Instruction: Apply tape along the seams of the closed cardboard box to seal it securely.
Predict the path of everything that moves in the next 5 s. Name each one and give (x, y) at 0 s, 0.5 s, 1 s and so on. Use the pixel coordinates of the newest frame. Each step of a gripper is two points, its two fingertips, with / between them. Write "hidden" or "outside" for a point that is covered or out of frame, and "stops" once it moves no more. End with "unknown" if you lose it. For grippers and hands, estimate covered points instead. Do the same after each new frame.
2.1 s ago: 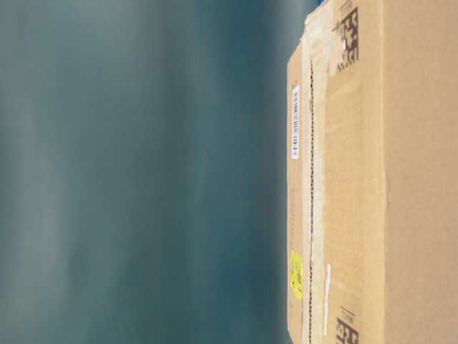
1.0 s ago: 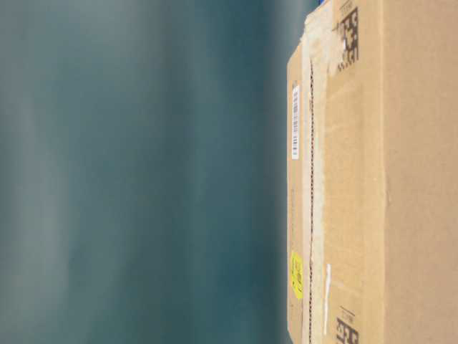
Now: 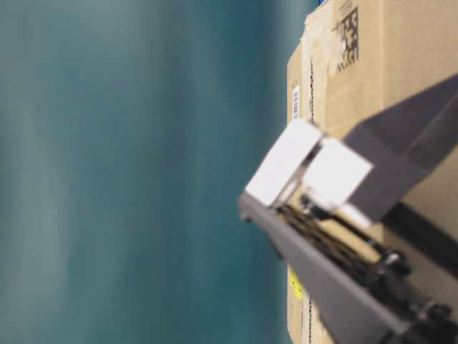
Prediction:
strip of tan packing tape: hidden hidden hidden (439, 20) (353, 64) (247, 130) (299, 165) (310, 175) (310, 182) stops
left gripper: (457, 64)/(457, 118) (457, 75)/(457, 98) (438, 58)/(441, 73) (406, 25)/(414, 46) (304, 67)/(315, 88) (196, 150)/(207, 164) (255, 186)/(265, 196) (289, 209)/(295, 218) (297, 219)/(303, 226) (300, 221)/(307, 226) (300, 221)/(307, 227)
right gripper: outside outside outside outside outside outside outside (158, 7)/(170, 7) (180, 46)/(192, 46) (227, 158)/(239, 156) (255, 181)/(270, 181)

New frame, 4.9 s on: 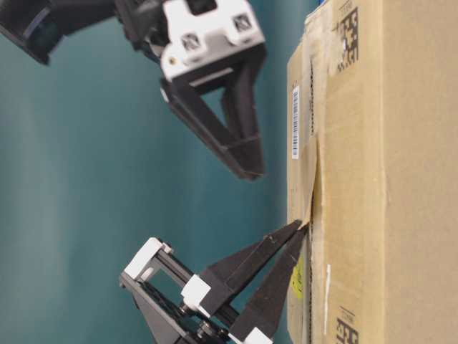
strip of tan packing tape: (309, 181) (312, 187) (314, 192) (314, 192) (314, 194) (312, 203) (313, 207) (315, 213) (314, 214) stops
left gripper: (300, 221)/(307, 226) (302, 222)/(308, 228) (301, 222)/(309, 231) (287, 214)/(311, 233) (265, 195)/(314, 235) (275, 203)/(317, 245) (277, 208)/(317, 252) (274, 223)/(313, 265) (266, 217)/(296, 247) (258, 210)/(279, 228) (256, 205)/(268, 213)
right gripper: (244, 178)/(258, 178) (297, 193)/(315, 196) (298, 196)/(316, 198) (298, 195)/(316, 198) (298, 195)/(316, 197) (300, 193)/(317, 196) (301, 193)/(318, 196) (297, 193)/(314, 196) (280, 198)/(294, 199) (262, 202)/(274, 201) (251, 206)/(261, 204)

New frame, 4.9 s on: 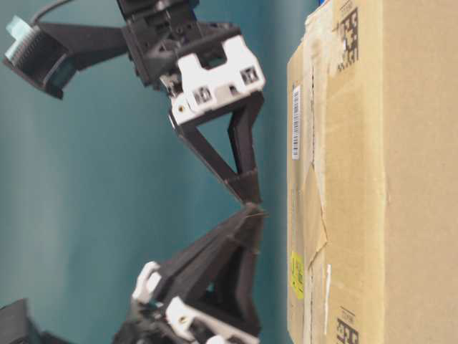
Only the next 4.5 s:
left gripper: (252, 205)/(264, 213) (276, 208)/(286, 215) (299, 210)/(307, 218) (300, 213)/(309, 220) (285, 215)/(298, 223) (306, 212)/(318, 221) (317, 205)/(330, 215) (317, 273)/(328, 279) outside outside
right gripper: (248, 205)/(257, 204) (270, 210)/(280, 209) (292, 216)/(302, 214) (293, 215)/(303, 213) (281, 211)/(290, 207) (294, 226)/(306, 224) (302, 229)/(314, 226) (323, 192)/(332, 188) (214, 86)/(223, 84) (129, 1)/(137, 1)

